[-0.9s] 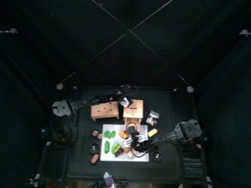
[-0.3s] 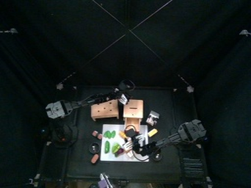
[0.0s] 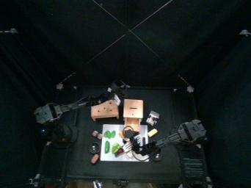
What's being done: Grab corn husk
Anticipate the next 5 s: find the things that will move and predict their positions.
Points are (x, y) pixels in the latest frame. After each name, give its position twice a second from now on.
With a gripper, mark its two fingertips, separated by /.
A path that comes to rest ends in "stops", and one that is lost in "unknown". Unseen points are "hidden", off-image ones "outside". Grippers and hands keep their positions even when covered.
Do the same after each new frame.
robot's left gripper: (125, 93)/(128, 98) (112, 109)/(114, 116) (101, 120)/(101, 127) (100, 123)/(100, 130) (100, 123)/(100, 130) (100, 123)/(100, 130) (100, 123)/(100, 130) (97, 124)/(97, 131) stops
robot's right gripper: (122, 140)/(129, 135) (120, 138)/(126, 133) (113, 136)/(118, 131) (109, 134)/(115, 131) (108, 133)/(115, 130) (108, 132)/(115, 130) (106, 132)/(113, 128) (108, 134)/(114, 129) (109, 135)/(115, 130) (108, 135)/(115, 130) (109, 133)/(116, 128)

